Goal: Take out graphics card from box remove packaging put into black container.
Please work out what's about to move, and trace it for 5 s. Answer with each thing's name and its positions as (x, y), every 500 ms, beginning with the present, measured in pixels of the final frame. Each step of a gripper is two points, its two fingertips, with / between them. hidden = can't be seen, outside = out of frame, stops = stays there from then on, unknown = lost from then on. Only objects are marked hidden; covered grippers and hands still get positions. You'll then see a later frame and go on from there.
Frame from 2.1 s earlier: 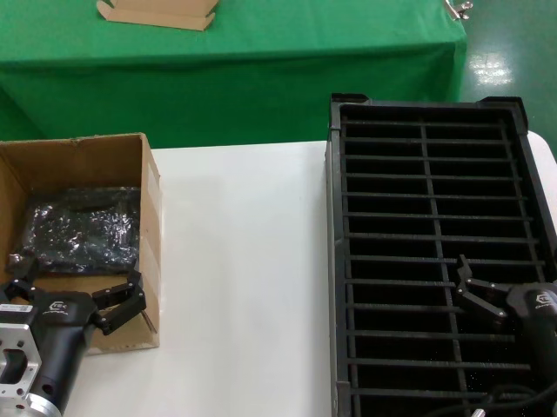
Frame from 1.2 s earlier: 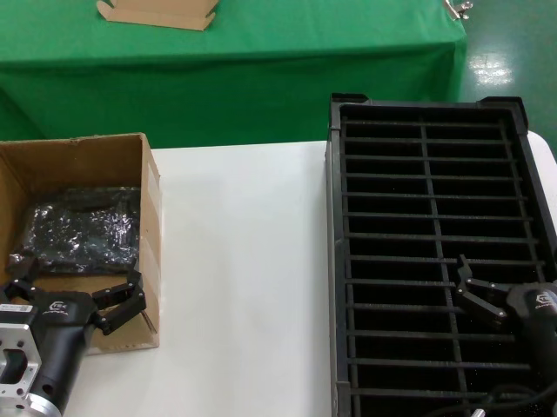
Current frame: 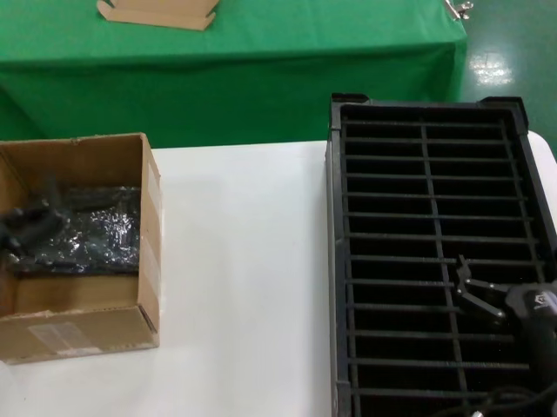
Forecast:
translucent antistatic bag: (84, 228) (84, 228) (84, 228) (84, 228) (84, 228) (84, 228) (84, 228) (85, 228) (86, 228) (86, 222) (85, 216)
robot's left gripper: outside/(55, 188) outside/(59, 192) outside/(46, 231) (8, 198)/(39, 275) (42, 216)/(58, 292) (48, 209)/(63, 283) (45, 200)/(65, 271) (44, 206)/(63, 267) (53, 226)/(66, 261) (60, 236)/(65, 247) (53, 223)/(55, 228)

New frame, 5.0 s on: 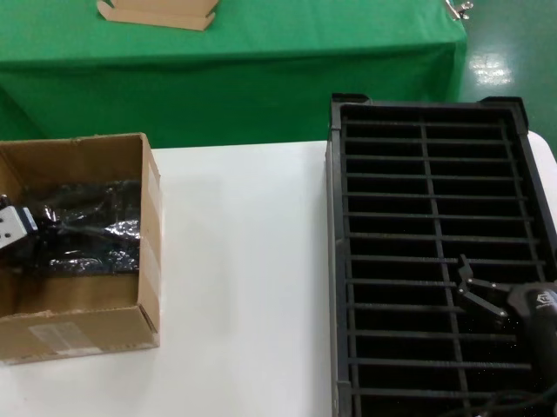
graphics card: (77, 222) (59, 209) (47, 189) (36, 169) (25, 152) (13, 154) (33, 160) (46, 180) (57, 199) (46, 206) (42, 198)
translucent antistatic bag: (85, 217) (77, 202) (70, 181) (63, 160) (56, 143) (48, 145) (68, 152) (76, 172) (86, 192) (75, 198) (69, 190)
robot's left gripper: (54, 225)/(56, 229) (31, 203)/(34, 206) (3, 189)/(7, 192) (8, 161)/(14, 164) outside outside outside outside/(5, 170) (10, 192)/(16, 195) outside/(3, 204) outside
robot's right gripper: (462, 261)/(555, 252) (462, 261)/(555, 252) (462, 261)/(555, 252) (462, 261)/(555, 252) (462, 261)/(555, 252) (455, 226)/(553, 210) (300, 170)/(390, 109) (158, 231)/(217, 140) (121, 234)/(163, 154) (119, 208)/(141, 166) (116, 196)/(124, 182)

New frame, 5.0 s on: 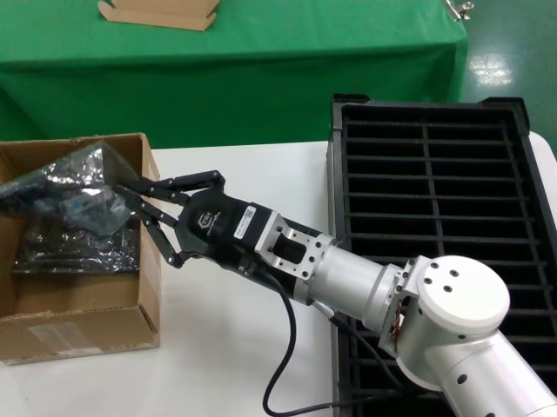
graphics card: (42, 197) (70, 188) (54, 188) (56, 187) (69, 187) (65, 182) (70, 184) (80, 186) (99, 184) (106, 186) (106, 186)
translucent antistatic bag: (69, 189) (93, 181) (77, 185) (79, 184) (94, 185) (91, 183) (95, 190) (100, 194) (102, 187) (107, 189) (106, 190)
robot's left gripper: outside (29, 171)/(34, 175) (8, 173)/(14, 177) (10, 170)/(15, 174) (31, 169)/(36, 174) (24, 163)/(30, 167) (33, 162)/(38, 166) (49, 168)/(54, 172) (65, 159)/(70, 163) (73, 165)/(78, 169) (49, 179)/(54, 183)
robot's right gripper: (115, 197)/(123, 183) (109, 209)/(112, 204) (126, 201)/(128, 196) (122, 203)/(124, 198) (117, 202)/(119, 197) (114, 208)/(118, 198) (110, 222)/(123, 193) (110, 226)/(127, 189) (112, 227)/(122, 204) (116, 216)/(128, 190) (128, 192)/(136, 176)

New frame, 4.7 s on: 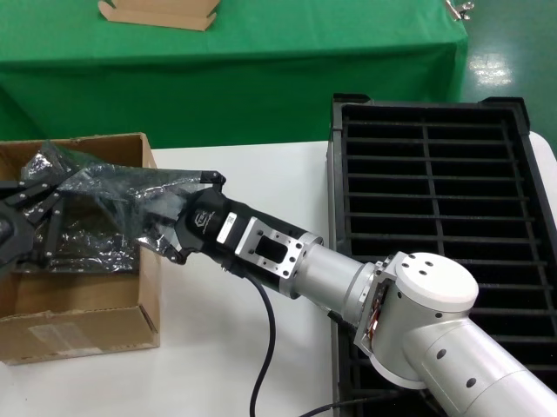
graphics card: (105, 189) (106, 184) (110, 175) (114, 165) (134, 151) (191, 123) (279, 147) (369, 168) (410, 194) (417, 235) (407, 252)
translucent antistatic bag: (111, 193) (103, 187) (103, 172) (101, 147) (79, 141) (68, 149) (103, 144) (135, 142) (139, 148) (132, 155) (120, 162)
robot's left gripper: (68, 175)/(73, 179) (35, 176)/(40, 180) (39, 176)/(43, 180) (39, 163)/(44, 167) (2, 156)/(8, 160) outside (30, 169)/(36, 172) (77, 170)/(82, 172) (80, 179)/(85, 181) (73, 187)/(78, 189) (61, 195)/(66, 196)
robot's right gripper: (121, 201)/(133, 179) (128, 196)/(134, 182) (134, 195)/(140, 182) (135, 184)/(142, 171) (149, 178)/(156, 165) (221, 137)/(228, 124) (292, 146)/(295, 132) (399, 158)/(399, 144) (449, 189)/(450, 176) (440, 230)/(440, 218) (426, 252)/(426, 239)

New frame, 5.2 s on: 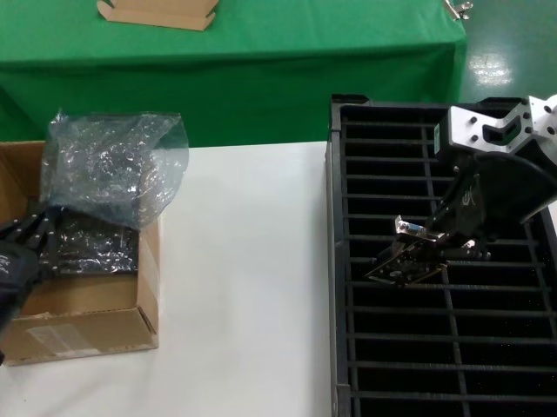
graphics card: (406, 255) (405, 246) (406, 243) (413, 243) (417, 236) (418, 233) (411, 233) (418, 238) (427, 245) (418, 248) (420, 250)
translucent antistatic bag: (114, 168) (100, 172) (102, 174) (111, 173) (121, 173) (128, 168) (124, 166) (120, 169) (121, 173) (116, 178) (112, 184)
black slotted container: (447, 266) (447, 264) (447, 264) (448, 262) (452, 255) (454, 250) (454, 250) (454, 251) (454, 257) stops
robot's left gripper: (54, 200)/(60, 202) (41, 205)/(46, 207) (42, 207)/(48, 209) (52, 206)/(57, 207) (62, 206)/(68, 208) (69, 203)/(74, 204) (67, 201)/(72, 202) (62, 204)/(67, 206) (63, 208)/(68, 210) (60, 213)/(65, 215) (54, 221)/(59, 222)
robot's right gripper: (426, 257)/(426, 244) (422, 243)/(422, 231) (426, 239)/(426, 227) (438, 235)/(438, 223) (439, 231)/(439, 219) (438, 229)/(438, 217) (430, 228)/(430, 216) (438, 237)/(438, 225) (451, 248)/(451, 236) (430, 242)/(429, 231) (438, 249)/(437, 238)

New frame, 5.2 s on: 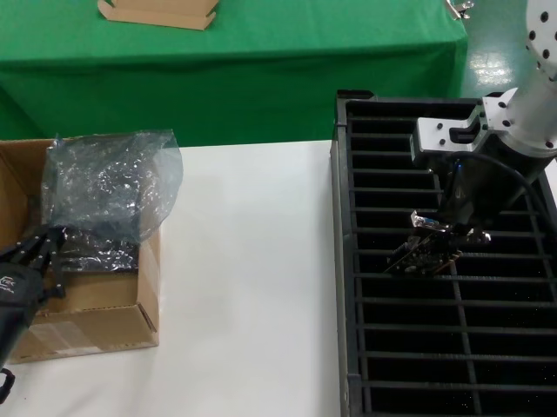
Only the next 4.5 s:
graphics card: (425, 251) (416, 256) (405, 264) (392, 271) stops
translucent antistatic bag: (111, 186) (104, 192) (102, 193) (108, 191) (114, 182) hidden hidden hidden hidden (2, 195)
open cardboard box: (73, 246) (73, 246) (73, 246) (73, 246) (73, 246) (73, 246) (73, 246) (76, 244) (88, 239) (98, 234)
graphics card in dark shiny wrapping: (81, 235) (81, 235) (81, 235) (81, 235) (81, 235) (81, 235) (81, 235) (85, 232) (99, 226) (111, 222)
robot's left gripper: (55, 222)/(60, 224) (51, 230)/(56, 232) (47, 233)/(52, 234) (55, 231)/(61, 232) (64, 221)/(69, 223) outside outside outside outside outside
robot's right gripper: (438, 248)/(436, 237) (422, 253)/(419, 242) (422, 257)/(418, 239) (415, 228)/(411, 189) (392, 110)/(416, 32) (406, 78)/outside (432, 104)/(514, 22) (452, 118)/(538, 52) (479, 120)/outside (471, 130)/(554, 70)

